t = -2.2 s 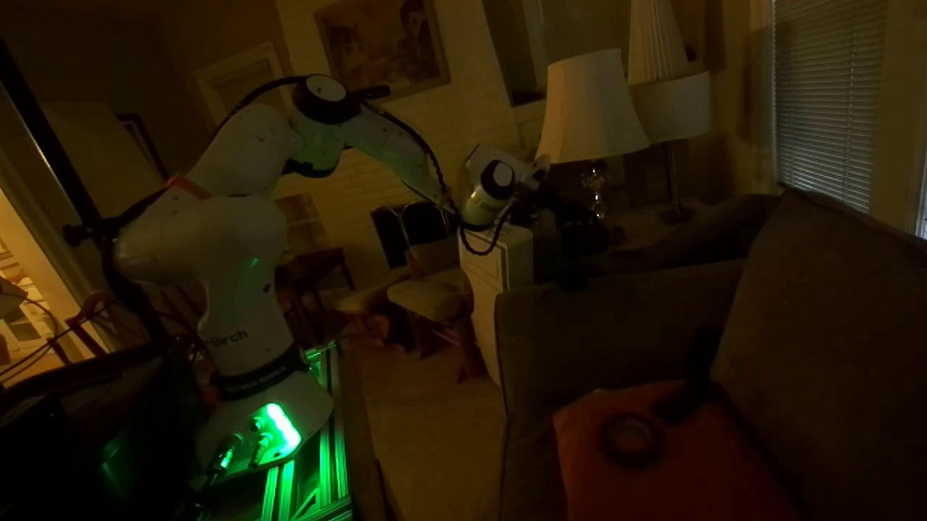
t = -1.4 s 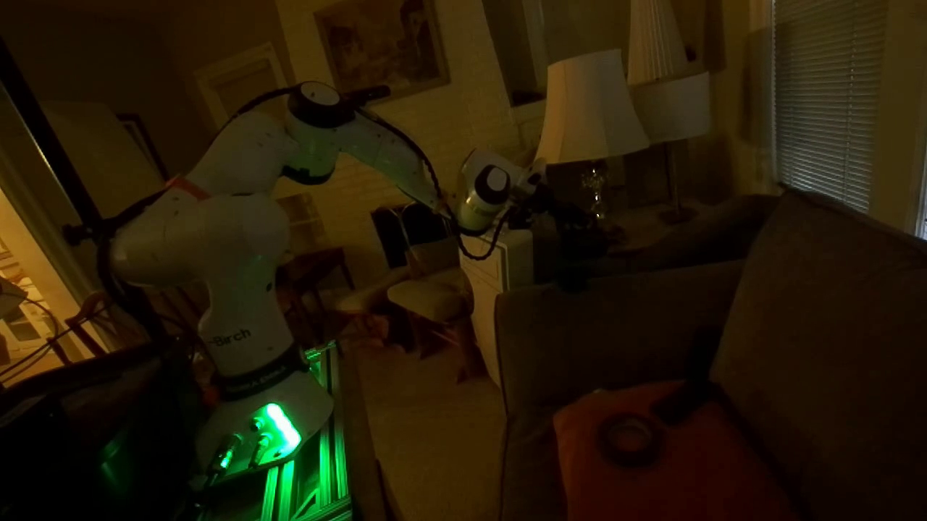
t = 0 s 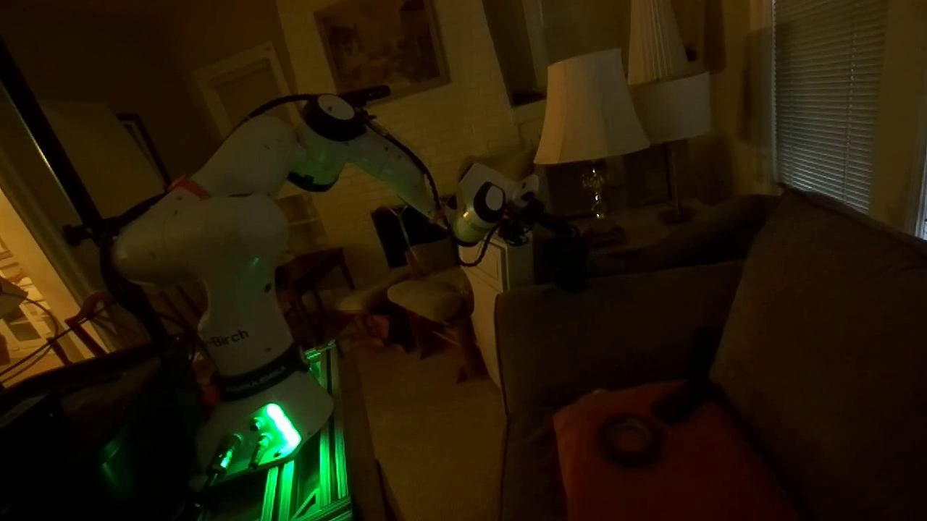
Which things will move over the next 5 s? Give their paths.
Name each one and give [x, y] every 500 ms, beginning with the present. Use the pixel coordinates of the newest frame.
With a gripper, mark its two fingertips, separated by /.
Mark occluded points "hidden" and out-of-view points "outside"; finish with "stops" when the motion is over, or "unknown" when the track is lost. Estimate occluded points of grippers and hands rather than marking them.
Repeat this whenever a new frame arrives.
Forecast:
gripper: [572, 234]/[571, 233] [574, 233]/[572, 233] [574, 233]/[572, 232] [574, 233]/[572, 232] [574, 233]/[572, 232] [574, 233]/[572, 232] [574, 233]/[572, 232] [574, 233]/[572, 232] [574, 233]/[572, 233] [581, 233]/[579, 233] [592, 222]/[590, 222]

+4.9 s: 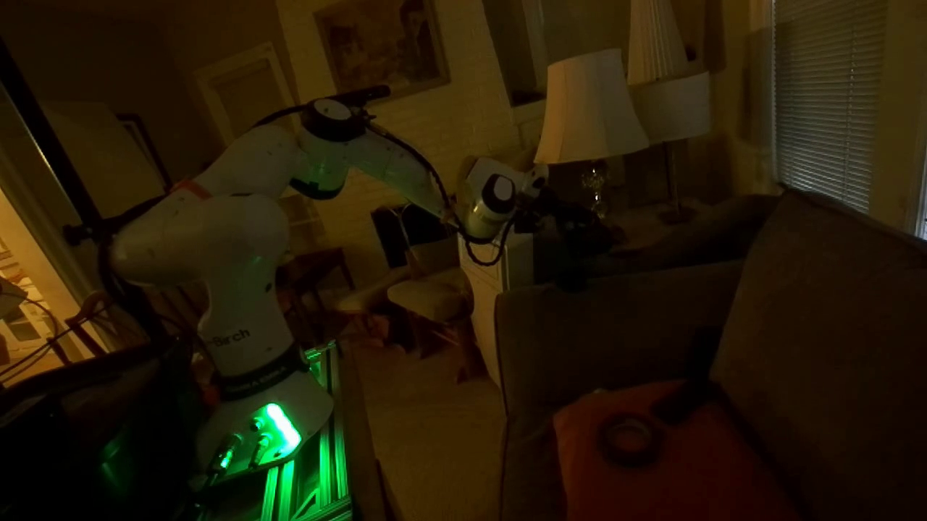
dark cup: [577, 260] [577, 260] [577, 258] [578, 251] [577, 237] [577, 238] [582, 246] [591, 245] [598, 244] [602, 254] [602, 274]
gripper: [592, 221]/[590, 221] [590, 227]/[589, 227] [590, 226]/[589, 227] [590, 223]/[589, 224] [589, 204]/[588, 205] [590, 215]/[589, 216] [595, 224]/[595, 224] [604, 222]/[603, 222] [609, 225]/[609, 224] [614, 233]/[614, 231] [614, 256]/[615, 254]

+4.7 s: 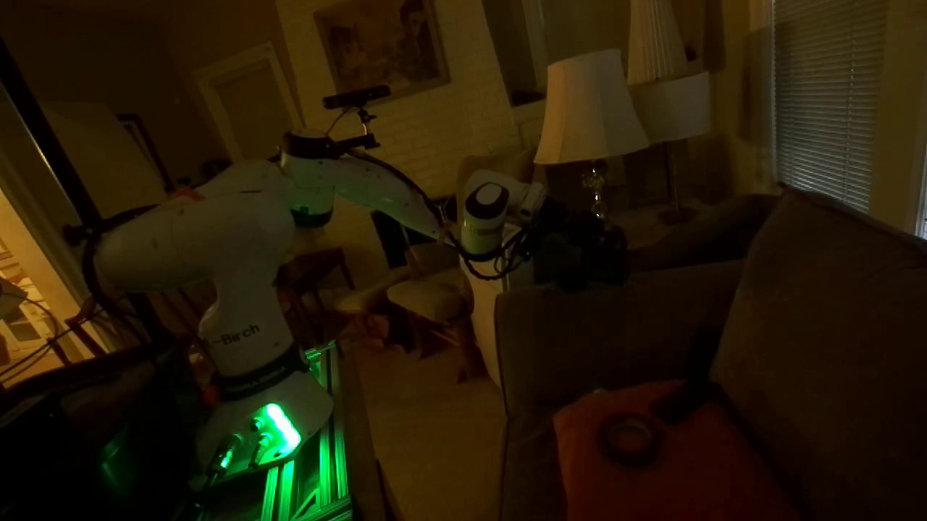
dark cup: [604, 262] [600, 285] [603, 295] [607, 305] [622, 336] [628, 367] [630, 383] [632, 389] [633, 395] stops
gripper: [616, 243]/[616, 241] [609, 268]/[611, 266] [607, 273]/[609, 271] [613, 285]/[615, 283] [634, 314]/[637, 312] [637, 350]/[641, 348] [634, 379]/[639, 377] [637, 377]/[641, 375] [633, 379]/[638, 377] [637, 383]/[642, 382] [639, 375]/[643, 374]

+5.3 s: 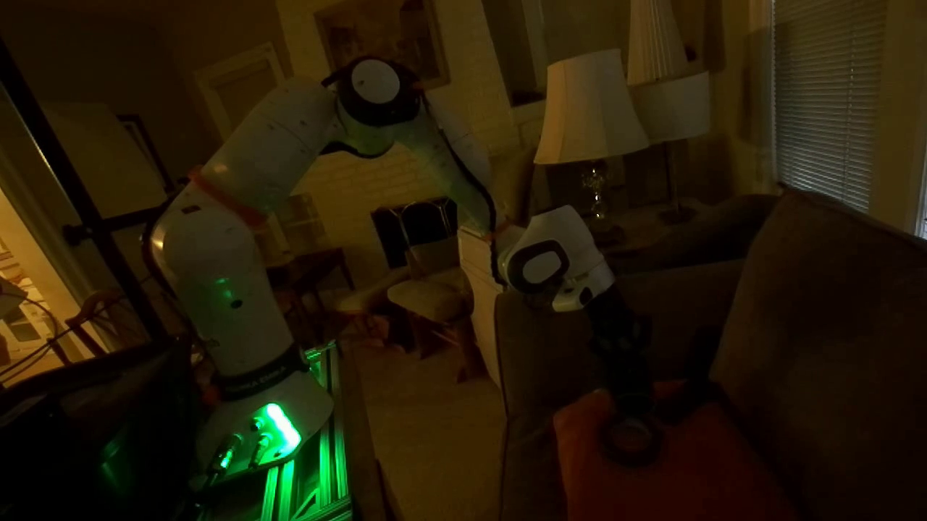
dark cup: [632, 389] [632, 380] [633, 372] [635, 366] [638, 360] [640, 367] [637, 375] [658, 376] [653, 377] [650, 368] [650, 352]
gripper: [636, 368]/[640, 366] [643, 359]/[647, 356] [645, 350]/[649, 348] [645, 341]/[648, 338] [650, 333]/[653, 330] [653, 342]/[656, 339] [650, 350]/[652, 347] [670, 341]/[672, 338] [659, 351]/[661, 348] [656, 351]/[659, 348] [657, 334]/[659, 331]

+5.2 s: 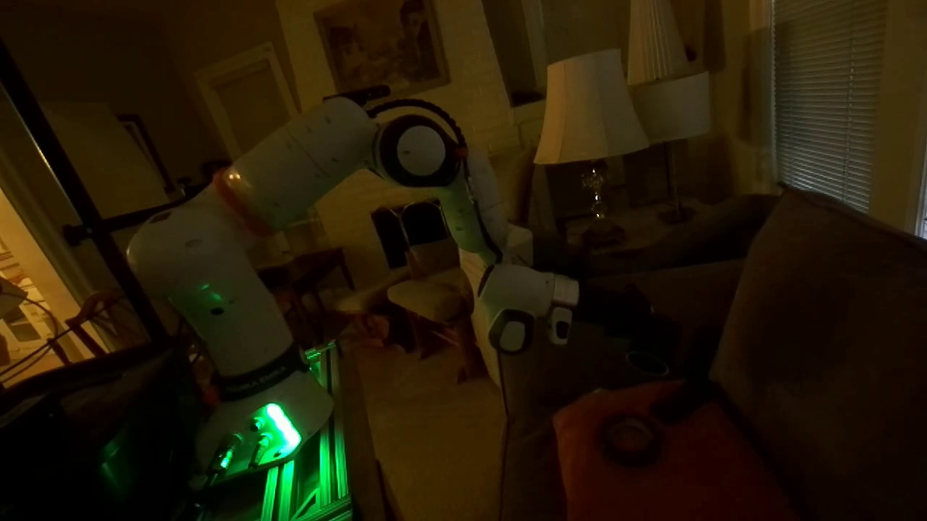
dark cup: [650, 346] [647, 336] [633, 341] [617, 379] [627, 368] [630, 371] [632, 376] [631, 381] [628, 386] [623, 391] [613, 404]
roll of tape: [630, 439] [630, 439] [630, 439] [630, 439] [630, 439] [630, 439] [630, 439] [630, 440] [630, 442] [629, 449] [620, 469]
gripper: [661, 321]/[664, 318] [655, 310]/[657, 307] [641, 315]/[643, 311] [627, 354]/[628, 351] [637, 349]/[638, 346] [647, 341]/[648, 338] [643, 354]/[645, 352] [641, 359]/[643, 357] [638, 368]/[640, 366] [633, 365]/[634, 363] [623, 382]/[624, 380]

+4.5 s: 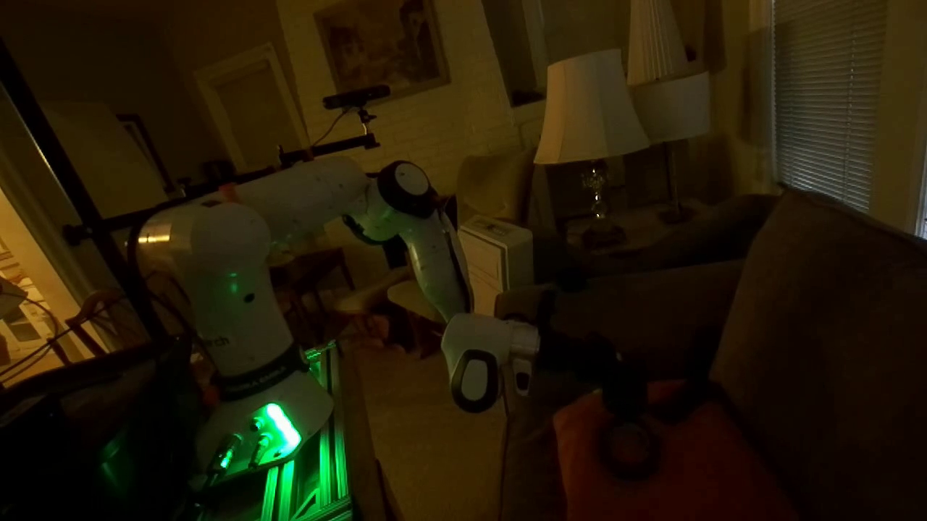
dark cup: [623, 391] [613, 404] [614, 404] [613, 405] [623, 395] [631, 379] [630, 382] [627, 399] [625, 418] stops
roll of tape: [629, 450] [620, 469] [618, 470] [618, 472] [618, 471] [618, 470] [618, 468] [618, 473] [617, 480] [615, 485] [612, 487]
gripper: [632, 367]/[634, 364] [623, 382]/[624, 380] [623, 382]/[624, 379] [621, 386]/[623, 384] [631, 376]/[632, 373] [644, 357]/[646, 354] [639, 365]/[641, 364] [638, 380]/[640, 379] [638, 405]/[640, 403] [624, 429]/[626, 428] [633, 402]/[635, 401]

